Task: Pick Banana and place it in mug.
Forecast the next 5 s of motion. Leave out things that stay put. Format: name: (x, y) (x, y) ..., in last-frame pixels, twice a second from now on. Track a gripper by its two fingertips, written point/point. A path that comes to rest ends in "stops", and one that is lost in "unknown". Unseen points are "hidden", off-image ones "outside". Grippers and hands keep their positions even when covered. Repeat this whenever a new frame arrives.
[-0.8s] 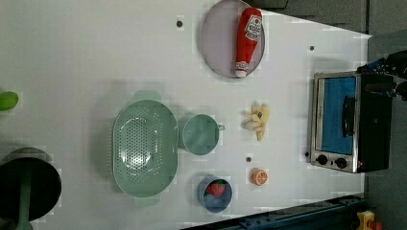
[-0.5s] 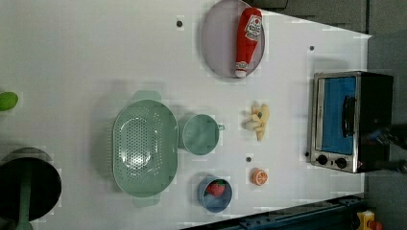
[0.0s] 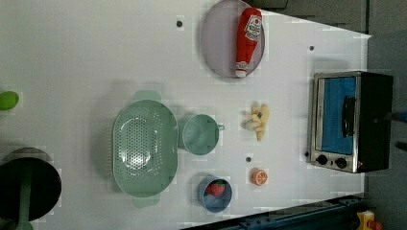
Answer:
yellow peeled plush banana: (259, 120) (259, 120) (259, 120) (258, 118) (262, 116) (277, 116) (307, 116) (352, 113) (304, 126) (240, 137) (211, 135)
black robot gripper: (379, 118)/(395, 145) (312, 120)/(330, 140) (256, 123)/(276, 136) (245, 123)/(263, 134) (249, 123)/(261, 130) (265, 124)/(272, 130) (295, 126)/(301, 131) (337, 125)/(345, 134) (287, 139)/(295, 148) (222, 148)/(233, 157) (202, 138)/(215, 152)

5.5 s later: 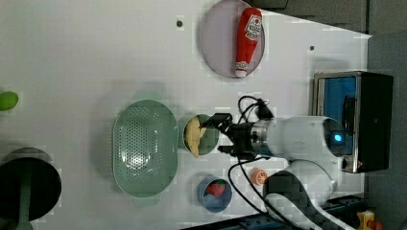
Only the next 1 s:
black robot gripper: (200, 126)/(218, 149) (272, 104)/(287, 135) outside

